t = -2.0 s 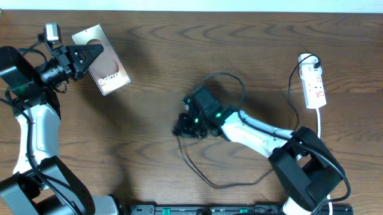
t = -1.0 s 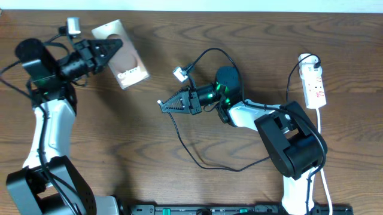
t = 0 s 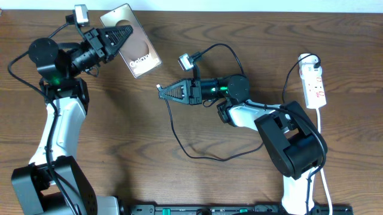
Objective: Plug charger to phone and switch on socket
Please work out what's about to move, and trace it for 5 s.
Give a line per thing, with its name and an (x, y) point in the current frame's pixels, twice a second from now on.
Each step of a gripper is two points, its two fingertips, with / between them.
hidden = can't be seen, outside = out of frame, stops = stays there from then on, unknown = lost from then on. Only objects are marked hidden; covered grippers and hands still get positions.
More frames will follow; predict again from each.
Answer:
Galaxy smartphone: (131, 41) (132, 43) (140, 44) stops
robot's left gripper: (131, 29)/(131, 29) (133, 31)/(133, 31) (140, 32)/(140, 31) stops
robot's right gripper: (161, 95)/(161, 95) (159, 94)/(159, 94) (158, 90)/(158, 90) (160, 86)/(160, 86) (159, 84)/(159, 84) (159, 83)/(159, 83) stops

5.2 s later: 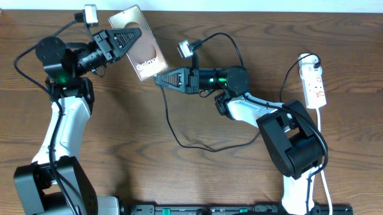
Galaxy smartphone: (138, 43) (120, 47) (107, 49) (116, 57) (145, 87) (152, 103) (153, 106) (152, 107) (150, 109) stops
black charger cable: (243, 146) (235, 140) (227, 136) (230, 139) (244, 157) (251, 163) (252, 164) stops
robot's left gripper: (141, 32)/(141, 32) (121, 35)/(121, 34) (107, 38)/(107, 38) (116, 43)/(116, 43) (150, 82)/(150, 81) (154, 97)/(154, 97) (152, 99)/(152, 98) (148, 102)/(154, 98) (137, 108)/(147, 101) (122, 112)/(143, 101) (106, 93)/(131, 83)
robot's right gripper: (158, 79)/(158, 79) (160, 77)/(156, 74) (166, 76)/(174, 86) (201, 74)/(226, 80) (230, 74)/(260, 82) (231, 76)/(262, 84) stops

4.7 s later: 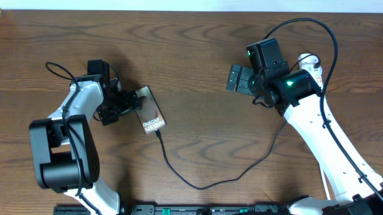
robot's left gripper: (118, 118)/(140, 107) (101, 89)/(128, 79) stops
robot's right gripper: (231, 77)/(262, 84) (232, 78)/(262, 85) (238, 75)/(269, 81) (352, 62)/(381, 79) (324, 79)/(341, 87) (313, 70)/(333, 74) (313, 70)/(332, 76) (302, 72)/(319, 78) (304, 72)/(323, 78) (301, 71)/(320, 77) (299, 73)/(317, 80)

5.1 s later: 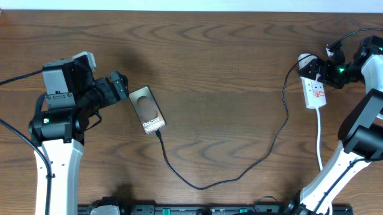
robot's left gripper: (99, 88)/(126, 79) (99, 88)/(126, 79) (99, 88)/(126, 79) (99, 88)/(126, 79) (99, 91)/(127, 81) (94, 101)/(124, 96) (89, 109)/(122, 110) (92, 120)/(123, 118) (88, 126)/(118, 120) stops
robot's right gripper: (299, 73)/(317, 80) (315, 78)/(339, 89) (342, 46)/(372, 58) (343, 44)/(374, 55) stops

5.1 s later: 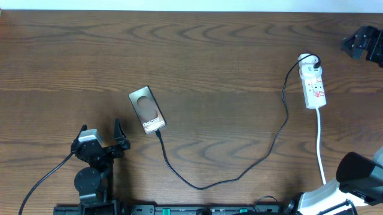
robot's right gripper: (344, 44)/(375, 55) (342, 31)/(375, 38) (272, 46)/(302, 37) (262, 90)/(294, 77) (265, 116)/(297, 107) (269, 125)/(302, 120) (285, 121)/(319, 123) stops

